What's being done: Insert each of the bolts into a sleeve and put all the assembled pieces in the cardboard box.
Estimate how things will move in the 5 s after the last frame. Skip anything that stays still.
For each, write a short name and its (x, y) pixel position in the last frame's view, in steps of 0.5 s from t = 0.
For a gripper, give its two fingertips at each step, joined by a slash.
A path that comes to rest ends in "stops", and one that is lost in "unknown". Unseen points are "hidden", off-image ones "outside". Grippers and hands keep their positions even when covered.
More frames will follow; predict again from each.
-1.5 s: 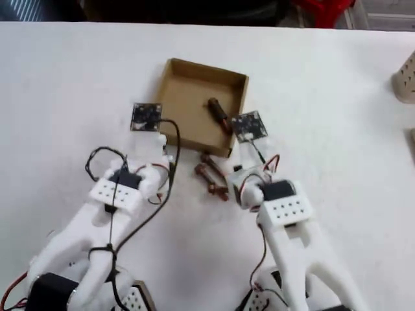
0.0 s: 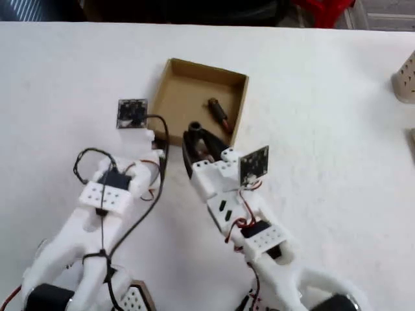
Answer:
copper hex bolt: hidden hidden (171, 109) (176, 105) (181, 101) (189, 99) (199, 101) (199, 112) (197, 125) (194, 140) (195, 145)
black sleeve: (195, 128) (197, 130) (199, 132) (198, 135) (198, 137) hidden hidden hidden (196, 138) (194, 146) (196, 149)
left gripper: (144, 146)/(152, 146) (153, 130)/(164, 131) (163, 113)/(175, 115) (170, 106)/(183, 108) (175, 101)/(188, 103) (183, 100)/(196, 102) (193, 102)/(205, 104) (192, 114)/(204, 116) (190, 123)/(216, 131) (183, 141)/(218, 153) (158, 152)/(189, 162)
right gripper: (187, 132)/(201, 130) (189, 134)/(203, 131) (192, 136)/(205, 133) (191, 138)/(205, 136) (191, 140)/(204, 138) (191, 140)/(204, 137) (191, 140)/(204, 137) (191, 140)/(204, 138) (190, 142)/(203, 139) (188, 148)/(201, 145) (189, 150)/(203, 146)

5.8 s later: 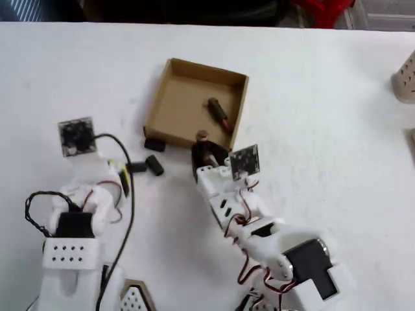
copper hex bolt: (202, 141) (208, 140) (205, 123) (200, 97) hidden hidden hidden (208, 119) stops
black sleeve: (202, 144) (208, 143) hidden hidden hidden hidden hidden (204, 115) stops
left gripper: (104, 163)/(113, 161) (112, 188)/(122, 188) (115, 198)/(126, 199) (115, 198)/(126, 199) (115, 198)/(126, 199) (111, 197)/(122, 198) (92, 190)/(102, 189) (79, 182)/(89, 181) (71, 178)/(81, 175) stops
right gripper: (195, 145)/(209, 142) (201, 146)/(215, 143) (202, 130)/(215, 126) (199, 106)/(212, 102) (199, 109)/(212, 104) (198, 114)/(214, 107) (191, 119)/(211, 106) (165, 155)/(182, 142) (150, 171)/(166, 158) (147, 171)/(163, 158) (146, 168)/(162, 157)

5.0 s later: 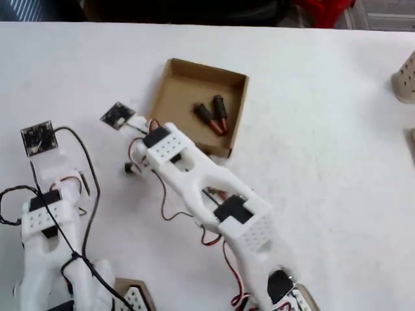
copper hex bolt: (226, 190) (226, 190) hidden (227, 190) (229, 190) hidden hidden hidden hidden (218, 224) (219, 215)
copper hex bolt: (211, 182) (211, 182) hidden (211, 182) hidden hidden (211, 182) (207, 187) (204, 192) (201, 194) (205, 188)
left gripper: (69, 176)/(79, 174) (73, 176)/(84, 174) (103, 180)/(113, 179) (156, 189)/(168, 190) (197, 188)/(224, 190) (219, 188)/(249, 190) (228, 189)/(253, 189) (219, 201)/(238, 203) (209, 213)/(222, 217) (200, 218)/(208, 224) (191, 197)/(199, 200)
right gripper: (146, 168)/(162, 157) (157, 170)/(168, 163) (200, 176)/(211, 170) (253, 185)/(265, 182) (268, 181)/(281, 179) (274, 179)/(287, 178) stops

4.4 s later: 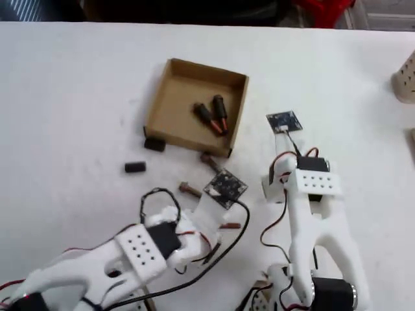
copper hex bolt: (218, 225) (219, 217) (220, 209) (220, 208) (220, 208) (219, 205) (205, 208) (192, 208) (184, 205) (179, 204) (175, 197)
copper hex bolt: (200, 196) (205, 189) (209, 182) hidden hidden hidden (212, 174) stops
left gripper: (202, 222)/(210, 229) (193, 201)/(201, 205) (184, 179)/(192, 181) (191, 194)/(221, 197) (202, 200)/(235, 209) (199, 196)/(233, 204) (199, 196)/(213, 199) (189, 196)/(210, 200) (180, 192)/(204, 197) (177, 190)/(192, 192) (172, 183)/(181, 184)

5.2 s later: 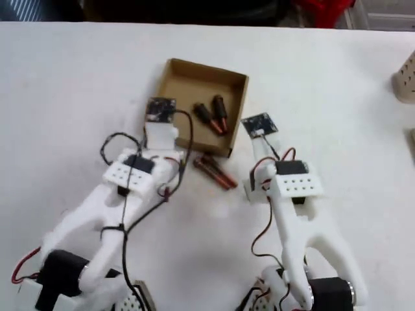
black sleeve: hidden hidden (198, 172) (194, 153) (188, 136) (185, 136) (184, 140) (184, 141) hidden hidden hidden
copper hex bolt: (169, 180) (159, 170) hidden hidden hidden hidden (148, 115) (169, 117) (178, 121) (178, 115) (182, 111)
left gripper: (165, 168)/(174, 168) (155, 157)/(164, 158) (148, 147)/(158, 147) (145, 141)/(156, 141) (141, 136)/(153, 136) (136, 124)/(147, 124) (141, 115)/(154, 116) (162, 115)/(176, 117) (172, 119)/(187, 120) (171, 112)/(186, 114) (176, 108)/(189, 110)
right gripper: (254, 181)/(267, 179) (219, 181)/(232, 177) (195, 179)/(209, 174) (187, 157)/(201, 152) (180, 139)/(195, 135) (178, 140)/(193, 135) (177, 144)/(192, 139) stops

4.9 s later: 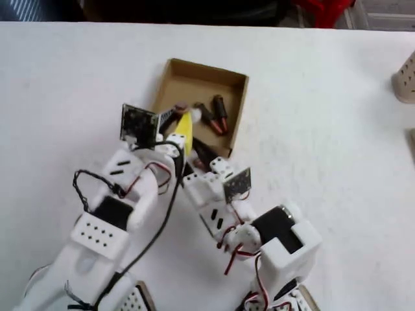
black sleeve: hidden hidden hidden hidden hidden (181, 143) hidden hidden (187, 147) (205, 144) (219, 143)
copper hex bolt: (181, 113) (186, 104) (185, 104) (184, 116) (182, 129) (180, 137) hidden hidden (187, 144) (205, 141) (218, 141)
left gripper: (174, 110)/(188, 113) (180, 99)/(194, 100) (179, 102)/(193, 104) (178, 114)/(192, 116) (176, 127)/(197, 132) (170, 135)/(220, 150) (154, 128)/(210, 134) (132, 124)/(168, 124) (111, 128)/(118, 126) (115, 163)/(124, 162) (117, 177)/(126, 177)
right gripper: (177, 144)/(191, 139) (177, 144)/(191, 139) (177, 144)/(191, 139) (177, 145)/(191, 141) (176, 146)/(190, 142) (175, 148)/(189, 143) (176, 147)/(191, 142) (177, 148)/(191, 143) (181, 149)/(194, 144) (198, 147)/(213, 143) (211, 146)/(226, 141)

